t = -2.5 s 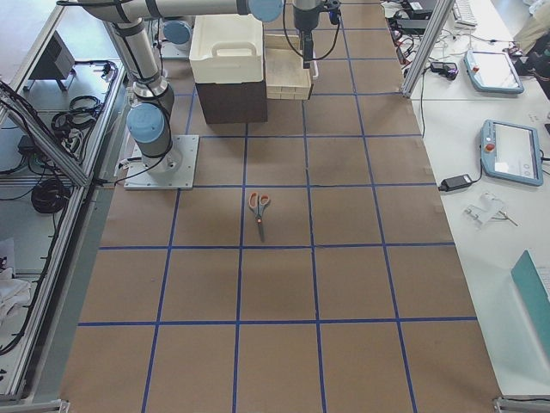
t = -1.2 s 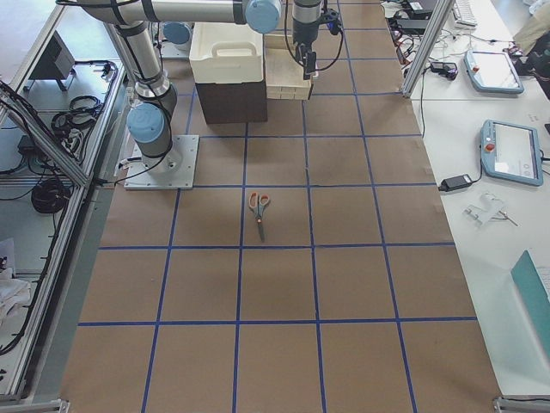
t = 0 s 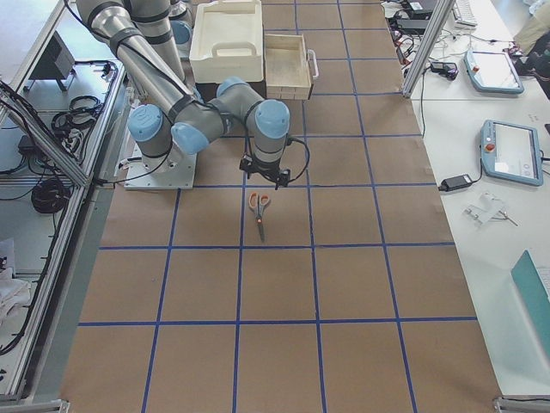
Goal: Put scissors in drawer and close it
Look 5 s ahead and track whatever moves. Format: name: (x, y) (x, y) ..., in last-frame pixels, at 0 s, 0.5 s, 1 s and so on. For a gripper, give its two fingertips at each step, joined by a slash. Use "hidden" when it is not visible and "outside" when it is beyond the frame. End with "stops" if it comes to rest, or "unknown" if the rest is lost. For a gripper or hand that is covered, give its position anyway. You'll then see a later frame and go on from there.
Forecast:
orange-handled scissors: (260, 212) (260, 212) (260, 212) (260, 212) (260, 212) (260, 212) (259, 211) (259, 210) (271, 203) (287, 186) (309, 139)
left gripper: (248, 178)/(277, 188) (242, 205)/(270, 208) (242, 210)/(269, 211) (243, 214)/(270, 213) (243, 217)/(270, 214) (245, 217)/(268, 214) (249, 216)/(265, 214) (253, 214)/(263, 213) (266, 206)/(275, 205) (283, 189)/(292, 187) (305, 141)/(314, 139)

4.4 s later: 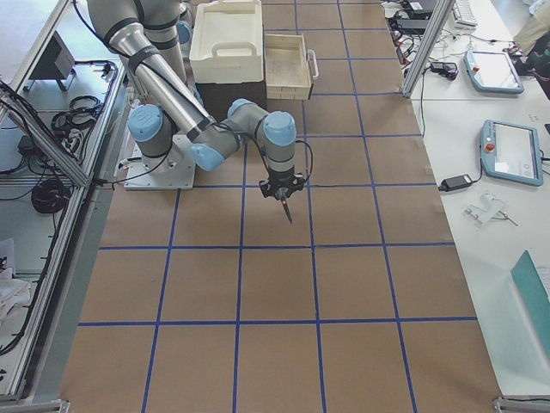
orange-handled scissors: (283, 196) (305, 149) (313, 102) (305, 70) (296, 59) (292, 61) (288, 63) stops
left gripper: (278, 199)/(287, 197) (300, 151)/(310, 149) (308, 103)/(317, 102) (301, 71)/(310, 70) (291, 60)/(301, 59) (287, 60)/(297, 60) (283, 61)/(293, 61) (285, 56)/(300, 57) (287, 51)/(306, 53) (289, 45)/(313, 49) (291, 46)/(306, 46)

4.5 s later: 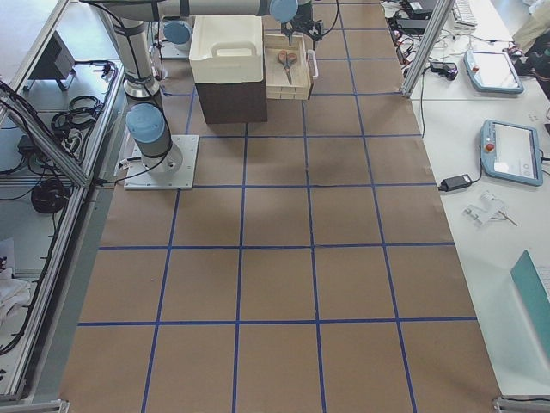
left gripper: (290, 45)/(314, 48) (291, 47)/(306, 46) (293, 48)/(298, 43) (294, 50)/(292, 42) (295, 53)/(293, 44) (295, 54)/(293, 45) stops
right gripper: outside outside outside outside outside outside outside (324, 58)/(324, 50) (321, 63)/(321, 54) (319, 68)/(319, 59) (316, 67)/(316, 58)

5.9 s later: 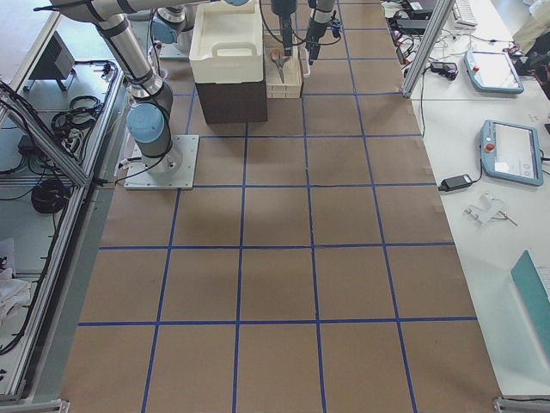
orange-handled scissors: (279, 63) (279, 63) (279, 63) (277, 63) (275, 63) (272, 63) (270, 63) (268, 63) (267, 63) stops
wooden drawer with white handle: (280, 66) (280, 66) (280, 66) (278, 66) (275, 66) (272, 66) (270, 66) (268, 66) (267, 66) stops
right gripper: (310, 65)/(310, 56) (311, 65)/(311, 57) (312, 66)/(311, 58) (309, 66)/(309, 57) (306, 65)/(306, 57) (303, 65)/(303, 56) (300, 65)/(300, 56) (299, 65)/(299, 56) (298, 64)/(298, 56) stops

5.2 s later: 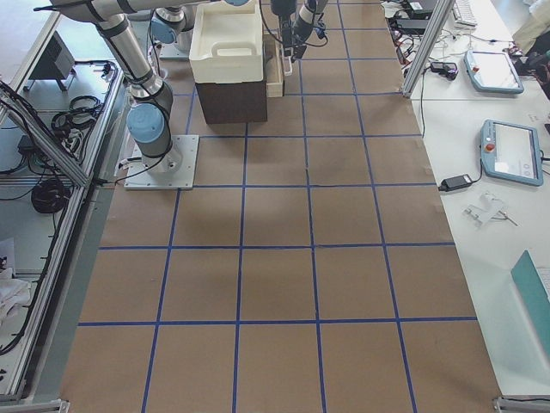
wooden drawer with white handle: (262, 66) (259, 66) (256, 66) (253, 66) (251, 66) stops
right gripper: (293, 63)/(293, 54) (290, 63)/(290, 54) (286, 63)/(286, 54) (283, 63)/(283, 54) (281, 62)/(281, 54) (279, 61)/(279, 54) (280, 60)/(280, 52) (284, 58)/(284, 50) (289, 56)/(289, 48) (300, 46)/(297, 34) outside

